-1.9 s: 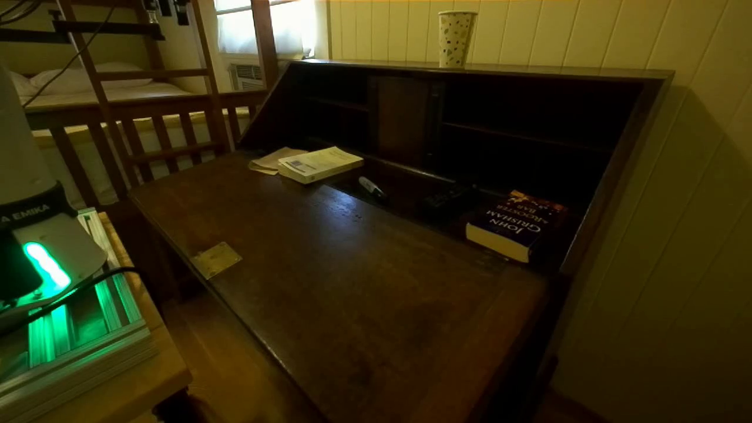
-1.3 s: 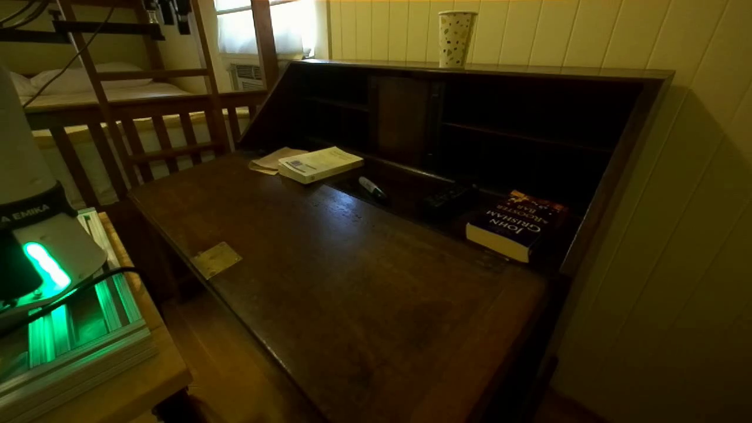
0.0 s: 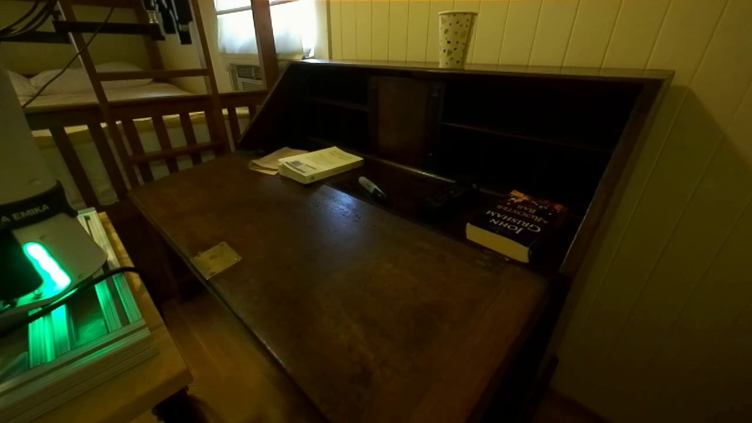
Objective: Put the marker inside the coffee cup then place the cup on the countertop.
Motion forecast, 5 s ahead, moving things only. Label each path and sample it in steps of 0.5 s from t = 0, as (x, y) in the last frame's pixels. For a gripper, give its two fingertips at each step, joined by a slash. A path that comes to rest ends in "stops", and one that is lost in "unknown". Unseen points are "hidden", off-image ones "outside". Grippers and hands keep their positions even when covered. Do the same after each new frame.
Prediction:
gripper: (188, 41)/(174, 32) (221, 36)/(202, 30) (258, 47)/(235, 40) (269, 55)/(246, 47) (274, 67)/(251, 61) (290, 98)/(272, 92) (322, 109)/(307, 107) (327, 122)/(315, 118) (327, 132)/(325, 127) (341, 155)/(345, 145) (356, 169)/(360, 158)

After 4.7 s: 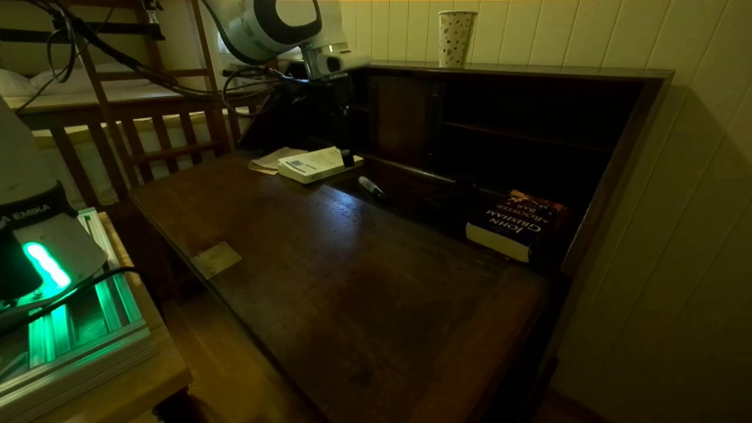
grey marker with black cap: (372, 189) (372, 189) (372, 189) (374, 189) (381, 187) (390, 184) (387, 170) (382, 152) (381, 131) (392, 96) (402, 77)
gripper: (350, 164)/(353, 153) (357, 171)/(362, 159) (360, 178)/(366, 166) (363, 183)/(369, 170) (366, 185)/(369, 178) (369, 183)/(370, 180) (369, 178)/(370, 176) (363, 154)/(363, 152) (355, 133)/(354, 132) (364, 102)/(362, 101) (374, 83)/(371, 82)

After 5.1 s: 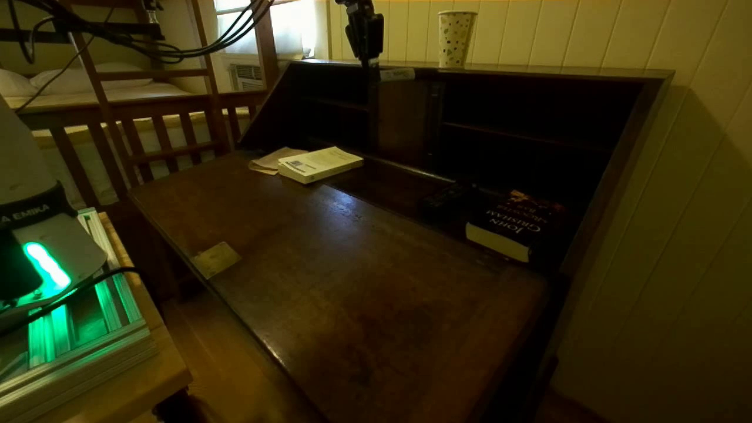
grey marker with black cap: (403, 74) (406, 70) (414, 57) (431, 28) (448, 0) hidden hidden hidden hidden hidden hidden
gripper: (375, 80)/(372, 80) (377, 78)/(374, 77) (388, 62)/(384, 63) (404, 27)/(398, 29) outside outside outside outside outside outside outside

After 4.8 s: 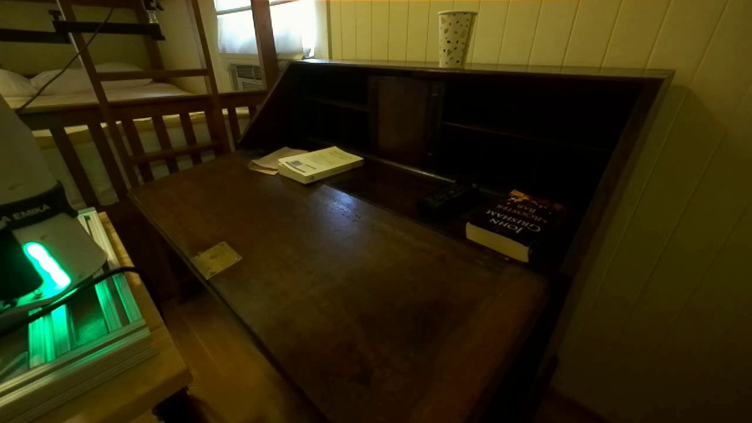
grey marker with black cap: hidden hidden hidden (458, 4) (455, 15) (455, 32) stops
gripper: outside outside outside outside outside outside outside outside outside outside/(440, 3) outside/(437, 16)

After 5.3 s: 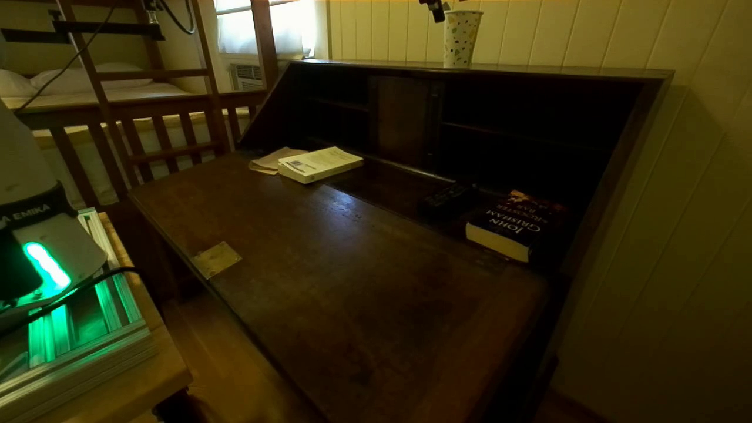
grey marker with black cap: (452, 33) (453, 33) (455, 33) (459, 26) (429, 26) (396, 27) (372, 47) (371, 74) (369, 99) (368, 113) (367, 128)
polka-dot paper coffee cup: (461, 39) (461, 39) (462, 39) (467, 32) (436, 31) (402, 32) (379, 53) (377, 80) (376, 103) (375, 119) (373, 134)
gripper: (463, 0)/(440, 20) (462, 14)/(445, 30) (460, 24)/(454, 30) (456, 20)/(455, 21) (428, 9)/(427, 10) (387, 19)/(386, 19) (361, 38)/(360, 38) (361, 65)/(359, 66) (357, 89)/(356, 89) (357, 90)/(355, 91) (356, 114)/(354, 114)

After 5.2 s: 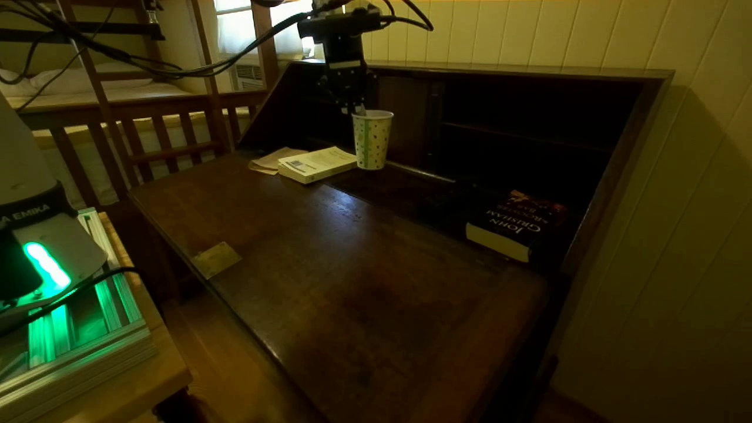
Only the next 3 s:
grey marker with black cap: (367, 134) (367, 149) (368, 159) stops
polka-dot paper coffee cup: (372, 140) (371, 155) (371, 165) stops
gripper: (355, 123)/(354, 123) (356, 139)/(354, 139) (356, 149)/(354, 149) (359, 150)/(351, 150) (369, 144)/(342, 147) (375, 129)/(338, 135) (371, 111)/(334, 115)

